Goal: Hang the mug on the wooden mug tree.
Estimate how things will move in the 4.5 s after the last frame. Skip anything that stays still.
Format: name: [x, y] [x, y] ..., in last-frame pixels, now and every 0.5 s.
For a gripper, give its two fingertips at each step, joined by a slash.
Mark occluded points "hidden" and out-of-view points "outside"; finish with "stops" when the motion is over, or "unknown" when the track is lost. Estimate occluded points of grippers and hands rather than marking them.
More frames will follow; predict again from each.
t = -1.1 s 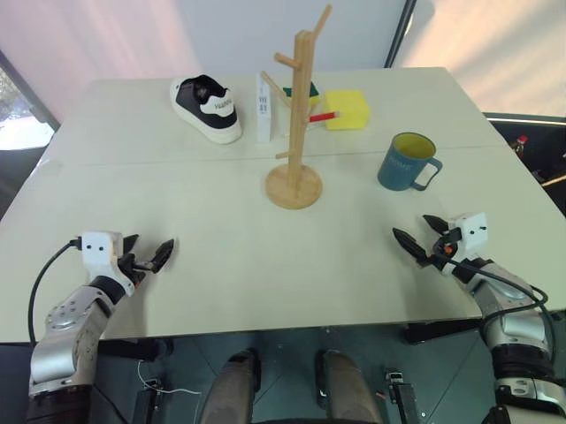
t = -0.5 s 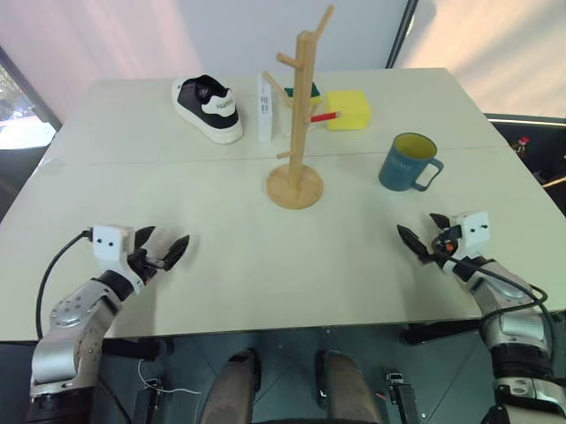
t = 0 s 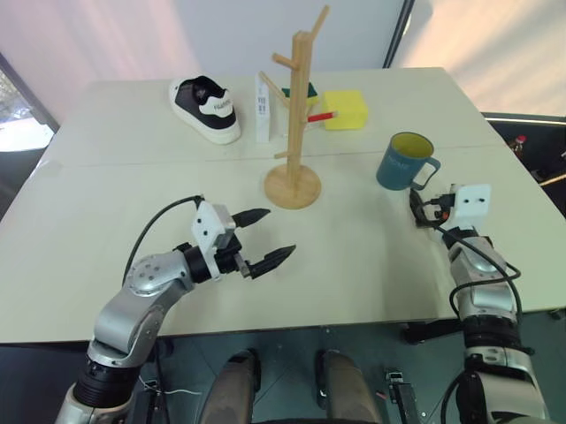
blue mug with yellow interior: [408, 162] [407, 161] [406, 161] [388, 166] [346, 159] [318, 149] [318, 149] [315, 149] [312, 150] [318, 150]
left gripper: [271, 211]/[296, 246] [274, 208]/[300, 244] [276, 205]/[301, 241] [261, 201]/[288, 235] [232, 187]/[260, 218] [219, 172]/[249, 203] stops
right gripper: [411, 188]/[452, 185] [420, 180]/[447, 178] [427, 176]/[439, 173] [412, 166]/[420, 162] [369, 145]/[375, 141] [343, 129]/[345, 123] [342, 128]/[346, 117] [338, 131]/[347, 108] [334, 133]/[347, 99] [343, 121]/[365, 87]

